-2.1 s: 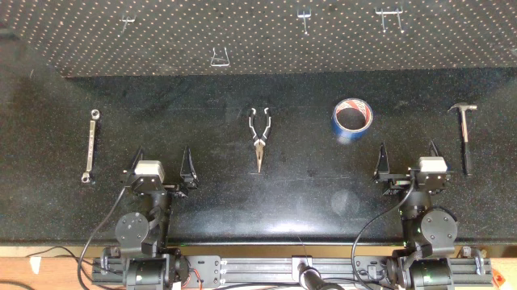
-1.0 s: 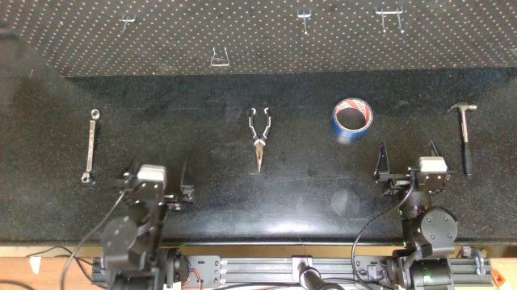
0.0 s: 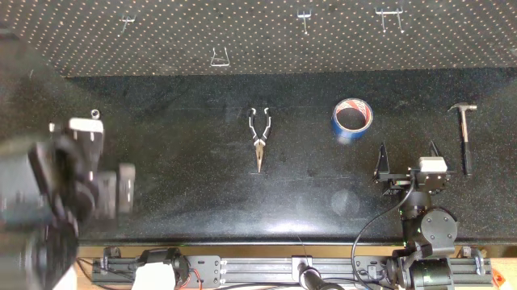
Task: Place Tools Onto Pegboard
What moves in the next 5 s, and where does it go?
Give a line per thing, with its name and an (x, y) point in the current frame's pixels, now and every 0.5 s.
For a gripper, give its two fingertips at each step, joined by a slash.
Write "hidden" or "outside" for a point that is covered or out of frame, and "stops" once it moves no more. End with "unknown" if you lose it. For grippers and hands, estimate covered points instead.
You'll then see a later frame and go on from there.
silver wrench: (90, 146) (90, 146) (90, 146) (90, 146) (91, 146) (74, 123) (63, 118) (75, 115) (95, 97) (110, 90) (127, 81)
left gripper: (66, 176)/(129, 176) (58, 145)/(111, 144) (59, 130)/(102, 128) (72, 136)/(106, 135) (84, 139)/(103, 139) (70, 115)/(78, 115) (58, 110)/(66, 110) (69, 108)/(78, 107) (88, 93)/(97, 91) (104, 86)/(112, 85) (121, 77)/(129, 76)

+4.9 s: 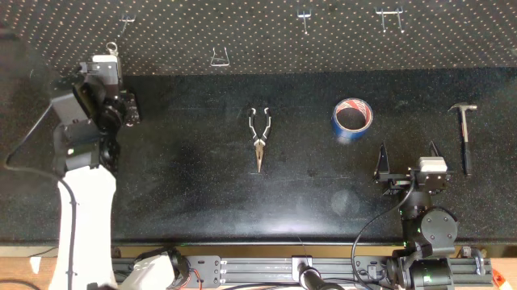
silver wrench: (121, 85) (138, 74) (129, 80) (124, 78) (126, 74) (132, 66) (138, 57) (144, 49) stops
left gripper: (115, 81)/(124, 80) (133, 70)/(141, 69) (124, 76)/(132, 74) (120, 74)/(128, 72) (121, 71)/(129, 69) (124, 69)/(135, 67) (109, 111)/(143, 102) (95, 153)/(151, 138) (95, 158)/(153, 142) (124, 159)/(177, 146) (206, 142)/(250, 136)

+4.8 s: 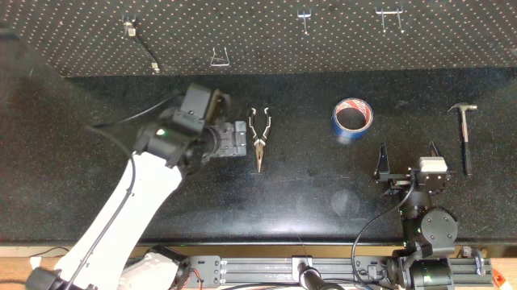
left gripper: (199, 144)/(245, 140) (221, 139)/(262, 129) (238, 122)/(278, 120) (248, 125)/(286, 124) (247, 124)/(284, 124) (246, 124)/(282, 123) (246, 125)/(282, 124) (247, 125)/(280, 124) (247, 125)/(273, 125) (248, 126)/(268, 125) (247, 124)/(267, 123)

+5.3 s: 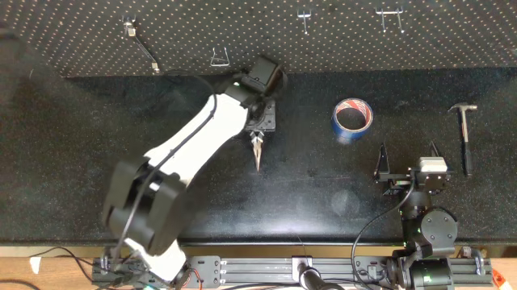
black and white pliers: (256, 133) (237, 106) (217, 79) (202, 55) (203, 46) (207, 45) (207, 46) (207, 46) (212, 50) (218, 55) (218, 55)
left gripper: (245, 121)/(266, 120) (225, 94)/(246, 93) (205, 68)/(227, 67) (189, 45)/(211, 43) (189, 38)/(211, 35) (194, 37)/(215, 35) (193, 38)/(214, 35) (193, 39)/(213, 35) (174, 48)/(205, 42) (151, 58)/(194, 50) (117, 155)/(172, 153)

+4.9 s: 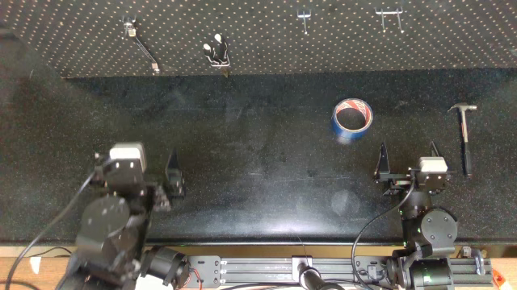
left gripper: (118, 151)/(174, 150) (113, 169)/(167, 167) (159, 167)/(209, 175) (150, 157)/(198, 160) (141, 147)/(187, 146) stops
right gripper: (383, 143)/(431, 140) (383, 143)/(431, 140) (383, 143)/(431, 140) (383, 143)/(431, 140) (383, 143)/(431, 140) (383, 143)/(431, 140) (383, 143)/(431, 140) (407, 129)/(464, 129) (345, 124)/(390, 126) (330, 122)/(369, 124) (326, 120)/(362, 122)

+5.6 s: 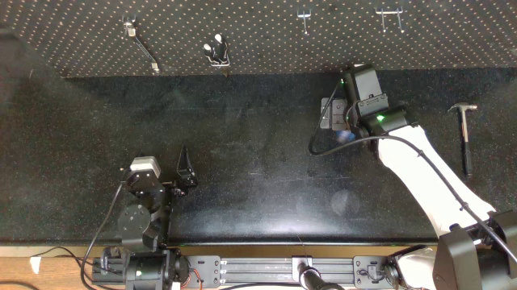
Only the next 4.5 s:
blue tape roll: (351, 118) (351, 120) (351, 122) (344, 101) (325, 56) (316, 41) (316, 33) (314, 30) (310, 30) (305, 31)
right gripper: (322, 118)/(354, 119) (326, 121)/(345, 122) (330, 124)/(336, 124) (322, 105)/(327, 105) (301, 62)/(307, 62) (292, 46)/(297, 46) (292, 38)/(297, 38) (291, 35)/(299, 34) (291, 37)/(306, 36) (296, 48)/(317, 46)

